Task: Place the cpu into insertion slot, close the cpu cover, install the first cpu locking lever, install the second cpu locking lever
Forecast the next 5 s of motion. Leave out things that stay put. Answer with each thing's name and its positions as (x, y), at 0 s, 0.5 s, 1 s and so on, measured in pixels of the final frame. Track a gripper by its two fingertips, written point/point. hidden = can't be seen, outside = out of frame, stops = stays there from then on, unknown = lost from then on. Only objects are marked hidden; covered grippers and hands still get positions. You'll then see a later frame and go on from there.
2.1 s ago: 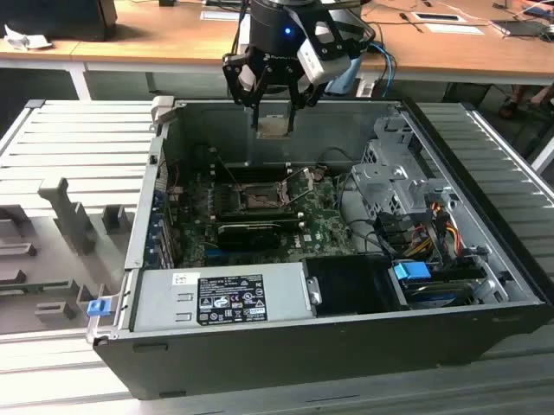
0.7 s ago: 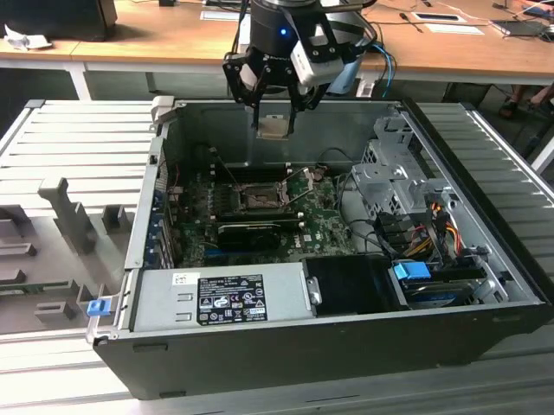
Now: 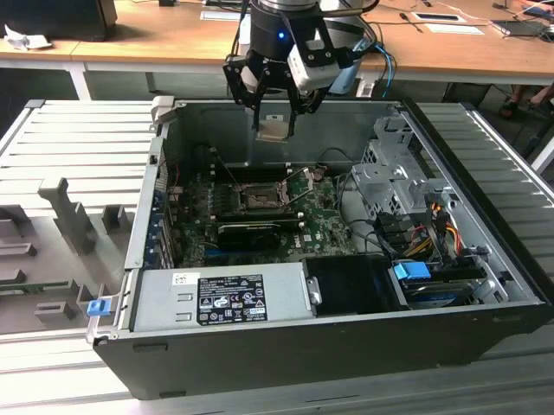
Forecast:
square silver CPU chip: (273, 131) (273, 132) (273, 133) (273, 134) (274, 135) (275, 137) (276, 139) (276, 141) stops
gripper: (288, 132)/(259, 129) (289, 134)/(259, 130) (289, 136)/(260, 130) (289, 137)/(261, 131) (290, 138)/(262, 131) (290, 140)/(263, 132) (291, 144)/(265, 134) (291, 146)/(267, 135) stops

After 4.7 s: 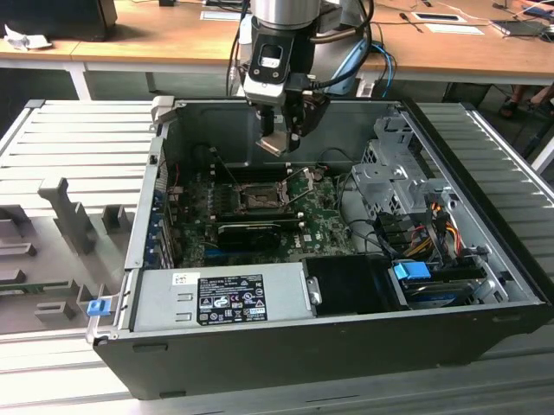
gripper: (291, 150)/(269, 136) (291, 150)/(270, 136) (291, 151)/(271, 137) (290, 152)/(272, 137) (290, 153)/(273, 138) (290, 155)/(274, 139) (289, 157)/(276, 141) (288, 159)/(277, 142) stops

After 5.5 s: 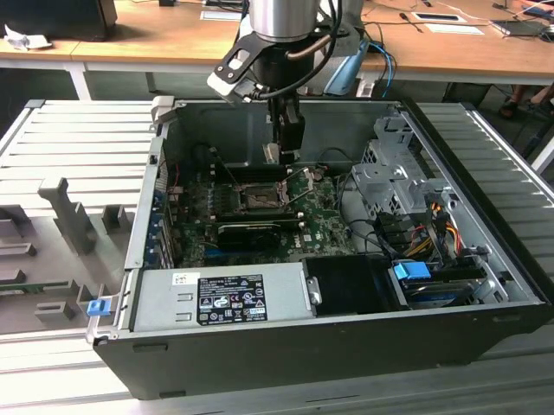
square silver CPU chip: (280, 153) (280, 156) (279, 159) (278, 164) (277, 167) (277, 170) (276, 172) (274, 176) (273, 180) (272, 183) (271, 186)
gripper: (286, 164)/(281, 146) (285, 167)/(281, 149) (284, 170)/(280, 152) (283, 176)/(279, 157) (282, 179)/(279, 161) (282, 181)/(278, 163) (281, 183)/(278, 165) (280, 187)/(277, 169) (277, 195)/(274, 177) (276, 199)/(273, 181) (274, 201)/(271, 183)

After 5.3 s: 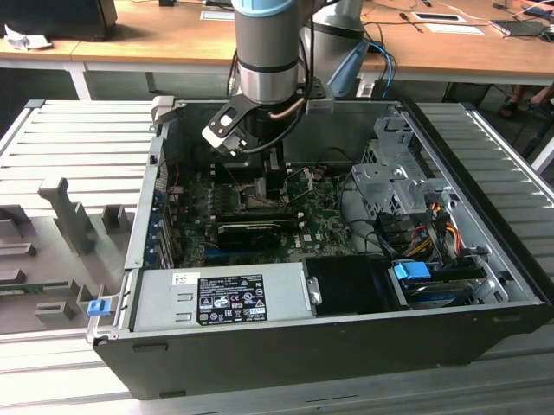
square silver CPU chip: (270, 188) (267, 190) (264, 193) stops
gripper: (273, 198)/(271, 180) (268, 200)/(266, 182) (264, 205)/(262, 187) (264, 206)/(261, 188) (264, 207)/(261, 189) (263, 208)/(261, 190) (264, 209)/(262, 191) (264, 209)/(261, 187) (263, 207)/(261, 184) (263, 202)/(262, 186) (263, 196)/(262, 191)

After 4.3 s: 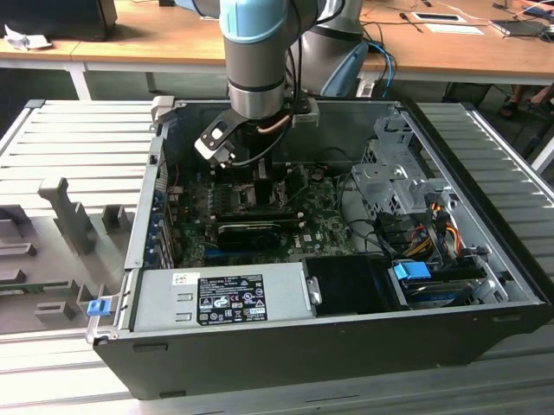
gripper: (264, 204)/(261, 182) (263, 200)/(262, 189) (262, 193)/(262, 193) (263, 191)/(262, 191) (264, 190)/(264, 190) (268, 189)/(268, 189) (268, 183)/(268, 183) (269, 178)/(269, 178) stops

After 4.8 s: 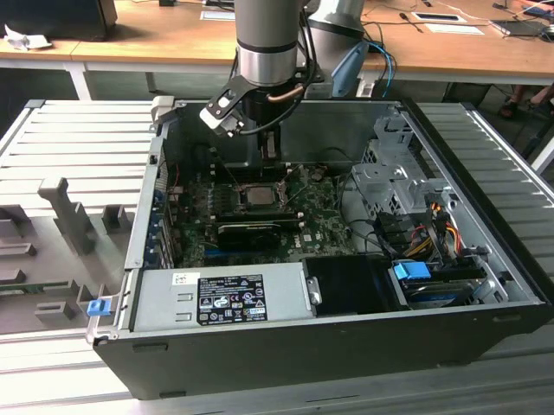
gripper: (269, 176)/(269, 176) (269, 174)/(269, 174) (269, 172)/(269, 172) (272, 171)/(272, 171) (274, 171)/(274, 171) (278, 170)/(278, 170) (281, 166)/(281, 166) (287, 166)/(287, 166) (296, 166)/(296, 165) (304, 166)/(304, 166) (308, 169)/(308, 169)

